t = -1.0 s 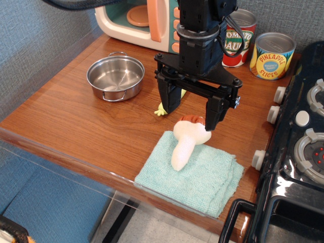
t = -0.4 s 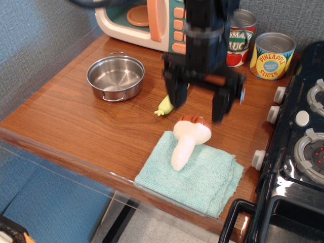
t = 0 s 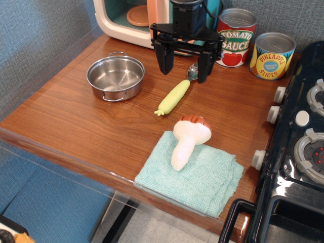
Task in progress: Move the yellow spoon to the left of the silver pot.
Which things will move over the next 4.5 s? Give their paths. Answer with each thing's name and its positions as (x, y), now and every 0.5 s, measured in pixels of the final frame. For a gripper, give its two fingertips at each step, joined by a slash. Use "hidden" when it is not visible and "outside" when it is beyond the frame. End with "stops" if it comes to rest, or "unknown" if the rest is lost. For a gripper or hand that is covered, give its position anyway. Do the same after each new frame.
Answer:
yellow-handled spoon: (178, 91) (178, 91) (178, 91) (179, 91) (181, 82) (112, 58) (59, 72) (55, 93) stops
black robot gripper: (166, 74)/(201, 83) (160, 81)/(192, 91) (163, 92)/(193, 102) (167, 99)/(186, 105) (169, 89)/(186, 95) (100, 65)/(117, 71) (47, 79)/(60, 86) (44, 98)/(56, 105) (41, 101)/(55, 108) (33, 84)/(57, 95)

